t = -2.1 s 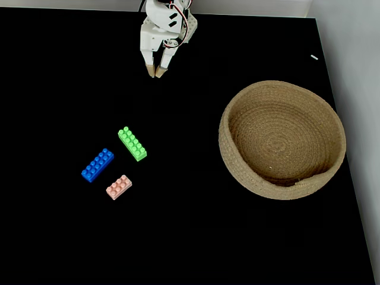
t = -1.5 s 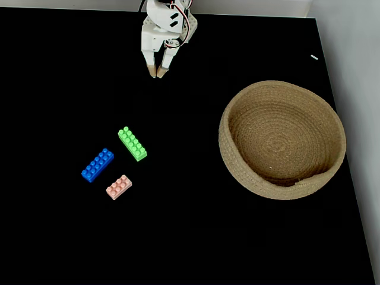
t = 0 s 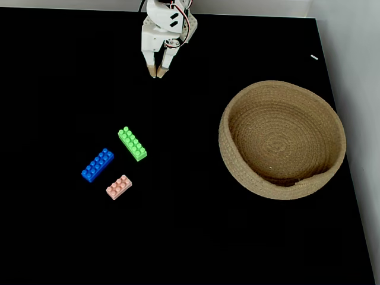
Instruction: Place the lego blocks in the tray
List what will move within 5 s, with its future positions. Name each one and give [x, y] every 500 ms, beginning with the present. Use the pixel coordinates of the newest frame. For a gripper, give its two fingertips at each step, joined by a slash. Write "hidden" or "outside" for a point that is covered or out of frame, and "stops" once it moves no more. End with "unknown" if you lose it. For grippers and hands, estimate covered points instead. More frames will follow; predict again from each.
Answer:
green lego block: [132, 144] [132, 144] [132, 144] [132, 144] [132, 144] [132, 144] [132, 144] [128, 148] [130, 148] [165, 128] [238, 118]
white robot gripper: [154, 77]/[159, 77] [155, 78]/[167, 78] [157, 85]/[180, 83] [145, 101]/[171, 97] [126, 119]/[152, 114] [121, 135]/[147, 128] [119, 143]/[144, 135] [118, 152]/[136, 146] [121, 152]/[138, 149] [154, 132]/[175, 129] [228, 123]/[247, 117]

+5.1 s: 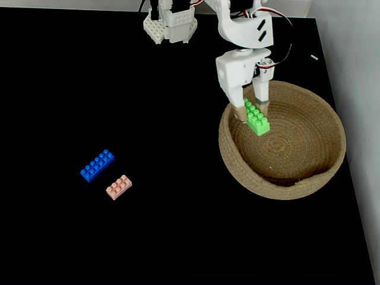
green lego block: [254, 117] [285, 128] [302, 139] [306, 142] stops
blue lego block: [97, 166] [97, 166] [97, 166] [97, 166] [97, 166] [97, 166] [96, 166] [107, 162] [168, 140] [228, 119] [276, 109]
white robot gripper: [244, 122]/[263, 116] [263, 117]/[289, 105] [198, 126]/[234, 118] [105, 130]/[139, 136] [77, 139]/[105, 151] [83, 151]/[109, 162] [87, 158]/[108, 168] [101, 160]/[116, 167] [161, 141]/[176, 143] [220, 122]/[236, 119] [261, 109]/[283, 99]

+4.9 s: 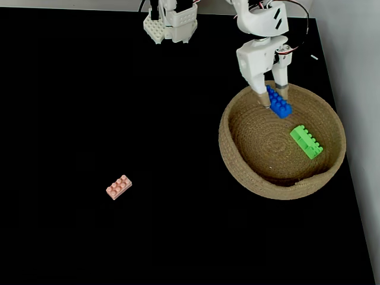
blue lego block: [277, 102] [273, 133] stops
pink lego block: [119, 187] [119, 187] [119, 187] [119, 187] [119, 187] [119, 187] [119, 187] [116, 184] [117, 173] [207, 132] [252, 121]
white robot gripper: [267, 107]/[284, 99] [221, 122]/[258, 109] [127, 148]/[156, 157] [112, 168]/[137, 181] [116, 175]/[140, 188] [112, 176]/[134, 190] [113, 177]/[133, 190] [112, 177]/[127, 188] [113, 168]/[126, 177] [198, 130]/[216, 131] [250, 108]/[277, 100]

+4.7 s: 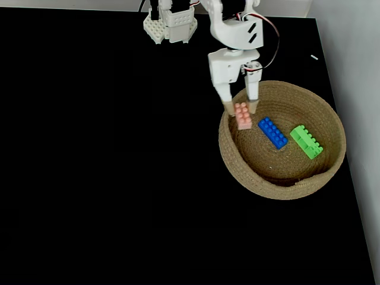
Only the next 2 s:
pink lego block: [243, 116] [259, 124] [248, 146] stops
white robot gripper: [232, 115]/[252, 113] [262, 103]/[293, 91] [197, 110]/[223, 107] [171, 96]/[186, 94] [151, 84]/[156, 83]

